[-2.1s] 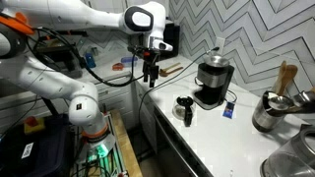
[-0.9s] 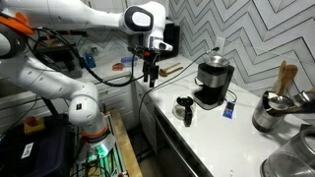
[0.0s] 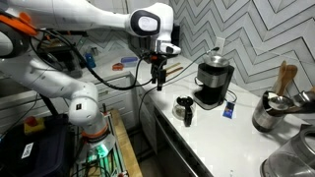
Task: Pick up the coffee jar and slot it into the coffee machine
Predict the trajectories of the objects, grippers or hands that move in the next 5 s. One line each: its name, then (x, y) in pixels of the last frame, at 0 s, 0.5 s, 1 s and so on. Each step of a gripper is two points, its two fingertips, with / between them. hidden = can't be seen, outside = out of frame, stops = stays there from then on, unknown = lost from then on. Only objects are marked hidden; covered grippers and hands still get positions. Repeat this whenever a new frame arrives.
gripper: (159, 91)/(154, 84) (174, 102)/(173, 91) (178, 115)/(183, 102) (179, 114)/(183, 101) (177, 115)/(183, 103) (172, 125)/(183, 113) (171, 127)/(185, 118) (172, 126)/(189, 121) (175, 124)/(191, 121) (176, 124)/(193, 120) (179, 119)/(196, 116)

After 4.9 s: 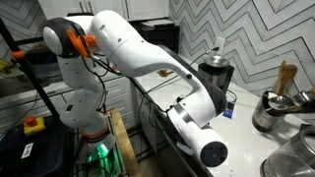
glass coffee jar with black handle: (184, 110) (184, 110) (184, 110) (184, 110) (185, 109) (186, 107) (189, 105) (191, 102) (194, 100) (196, 98) (199, 97)
gripper: (179, 120)/(196, 117) (182, 117)/(196, 115) (184, 114)/(196, 113) (182, 113)/(197, 111) (186, 110)/(192, 110) (185, 110)/(190, 109) (188, 108)/(193, 107) (193, 104)/(199, 104) (196, 101)/(201, 101) (197, 101)/(202, 100) (201, 99)/(206, 98)

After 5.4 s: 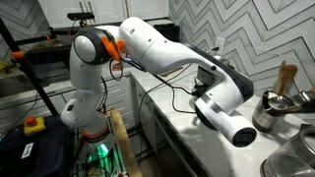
glass coffee jar with black handle: (200, 96) (202, 95) (203, 94) (205, 92) (206, 91) (207, 91) (207, 91) hidden hidden hidden hidden
black and silver coffee machine: (213, 83) (213, 83) (213, 82) (215, 81) (215, 81) (216, 80) (216, 80) (218, 80) stops
gripper: (202, 98)/(207, 97) (203, 97)/(208, 96) (203, 96)/(208, 96) (205, 95)/(210, 95) (206, 95)/(211, 95) (206, 95)/(215, 94) (208, 95)/(214, 94) (209, 91)/(214, 91) stops

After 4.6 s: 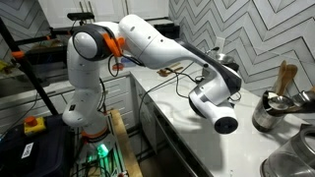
gripper: (208, 91)/(214, 91) (209, 90)/(214, 91) (209, 90)/(214, 91) (209, 88)/(215, 89) (209, 88)/(215, 89) (210, 89)/(215, 89) (209, 90)/(217, 90) (207, 92)/(223, 93) (206, 92)/(223, 93) (198, 95)/(214, 93) (190, 95)/(205, 90)

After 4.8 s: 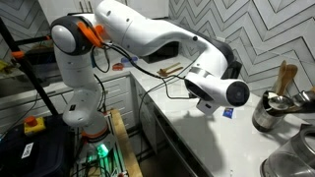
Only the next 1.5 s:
gripper: (192, 95)/(208, 92) (187, 94)/(202, 88) (183, 94)/(197, 85) (183, 93)/(195, 83)

